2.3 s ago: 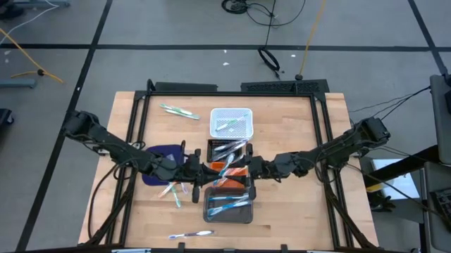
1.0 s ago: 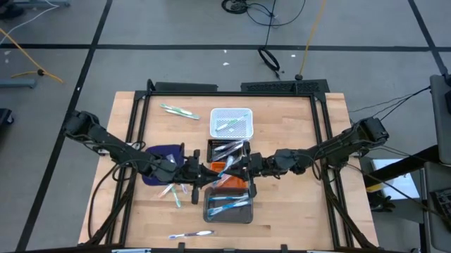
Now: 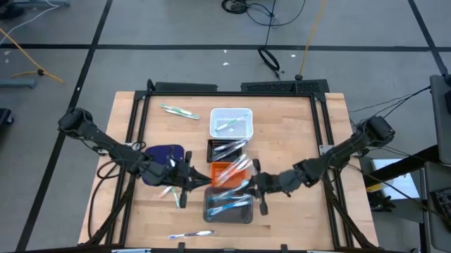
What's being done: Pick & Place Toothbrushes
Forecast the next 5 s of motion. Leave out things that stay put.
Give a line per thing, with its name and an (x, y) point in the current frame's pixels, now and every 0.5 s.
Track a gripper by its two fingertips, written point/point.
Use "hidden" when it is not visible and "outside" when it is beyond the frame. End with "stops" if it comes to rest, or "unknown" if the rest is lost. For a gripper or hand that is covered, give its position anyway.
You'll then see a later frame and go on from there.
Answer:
blue and white toothbrush: (231, 191) (227, 204) stops
blue and white toothbrush: (229, 207) (229, 207) (228, 207) (226, 209) (223, 211) (221, 214) stops
robot's left gripper: (212, 181)/(212, 183) (212, 183)/(212, 184) (212, 183)/(211, 185) (212, 183)/(211, 185) (211, 183)/(211, 185) (195, 166)/(196, 168) (189, 170)/(190, 171) (186, 168)/(187, 170) (182, 169)/(186, 173) (181, 171)/(183, 173) (185, 166)/(185, 166)
robot's right gripper: (236, 190)/(236, 190) (231, 204)/(231, 204) (229, 209)/(229, 208) (229, 212)/(228, 203) stops

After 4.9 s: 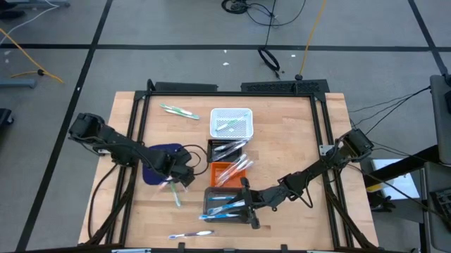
pink wrapped toothbrush: (171, 179) (182, 181) (190, 182) (192, 182) (192, 182) (192, 182) (192, 182) (193, 182) (202, 178) (217, 174) (231, 169)
robot's left gripper: (183, 166)/(183, 166) (197, 169)/(197, 169) (206, 182)/(206, 182) (207, 181)/(207, 181) (208, 181)/(208, 181) (208, 180)/(208, 181) (207, 181)/(207, 182) (206, 183)/(206, 184) (205, 185)/(205, 187) (204, 182)/(204, 192) (204, 182)/(203, 193)
robot's right gripper: (229, 213)/(227, 204) (225, 206)/(224, 198) (216, 187)/(215, 178) (212, 185)/(211, 177) (211, 179)/(210, 171) (201, 181)/(201, 174) (199, 179)/(199, 176) (201, 178)/(201, 176) (202, 179)/(202, 177) (207, 177)/(207, 175) (235, 168)/(235, 166)

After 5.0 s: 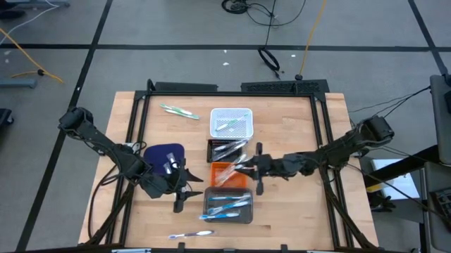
robot's left gripper: (204, 182)/(203, 193) (204, 181)/(204, 192) (204, 181)/(204, 192) (204, 181)/(204, 192) (204, 181)/(204, 192) (197, 178)/(198, 189) (181, 169)/(185, 178) (180, 174)/(178, 183) (184, 177)/(181, 186) (183, 183)/(183, 183) (188, 175)/(188, 176)

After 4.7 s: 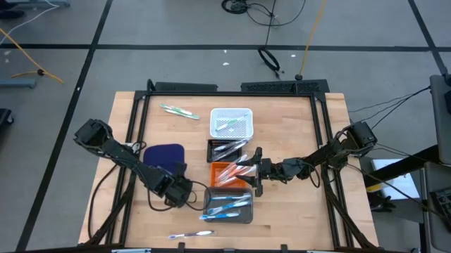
purple wrapped toothbrush: hidden hidden (219, 173) (224, 172) (226, 171) (226, 166) (225, 160) (224, 154) (224, 152) stops
robot's left gripper: (184, 183)/(184, 183) (196, 172)/(196, 173) (215, 173)/(215, 173) (222, 170)/(222, 170) (222, 170)/(222, 170) (221, 171)/(222, 172) (214, 165)/(214, 170) (200, 167)/(201, 174) (198, 173)/(199, 180) stops
robot's right gripper: (235, 175)/(236, 165) (235, 175)/(236, 165) (226, 175)/(227, 164) (223, 174)/(224, 163) (224, 169)/(224, 167) (224, 170)/(224, 168) (224, 168)/(224, 166) (223, 155)/(223, 154) (228, 144)/(229, 142) stops

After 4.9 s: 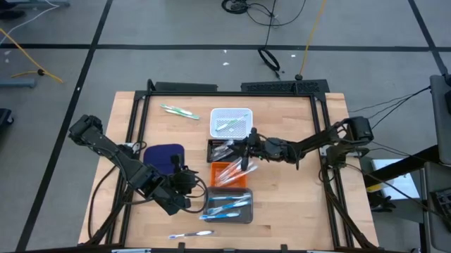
green and white toothbrush: hidden hidden hidden hidden hidden (175, 195) (175, 195) (175, 195) (177, 194) (184, 187) (200, 173)
robot's left gripper: (198, 172)/(199, 179) (198, 172)/(199, 179) (198, 173)/(199, 180) (198, 174)/(199, 182) (180, 189)/(179, 196) (175, 187)/(175, 193) (174, 190)/(174, 196) (174, 190)/(174, 196) (175, 196)/(175, 196) (188, 188)/(188, 188) (207, 169)/(207, 169)
robot's right gripper: (228, 144)/(229, 142) (227, 145)/(229, 140) (228, 141)/(233, 132) (233, 137)/(237, 128) (233, 149)/(236, 139) (233, 153)/(236, 143) (233, 153)/(236, 143) (233, 153)/(236, 143) (233, 153)/(236, 143) (233, 153)/(236, 144) (232, 160)/(234, 150)

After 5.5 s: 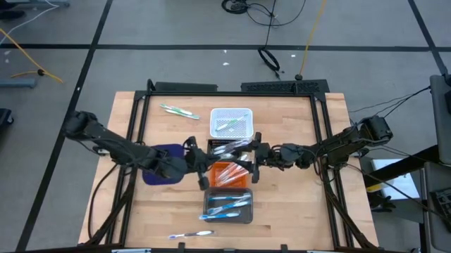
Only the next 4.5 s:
green and white toothbrush: (218, 157) (227, 157) (228, 151) (229, 145) (230, 139) (231, 122) (229, 123) (228, 126) (231, 129) (233, 129)
robot's left gripper: (220, 158)/(220, 158) (229, 158)/(229, 158) (231, 158)/(231, 158) (229, 160)/(230, 162) (214, 158)/(216, 166) (210, 158)/(213, 165) (210, 143)/(213, 150) (203, 123)/(207, 129) (194, 111)/(198, 117) (186, 107)/(189, 113)
robot's right gripper: (232, 160)/(233, 149) (232, 159)/(234, 148) (233, 153)/(233, 152) (233, 153)/(233, 153) (236, 130)/(237, 130) (244, 107)/(244, 107) (238, 109)/(238, 108) (236, 111)/(236, 110) (236, 113)/(237, 108) (235, 115)/(237, 109)

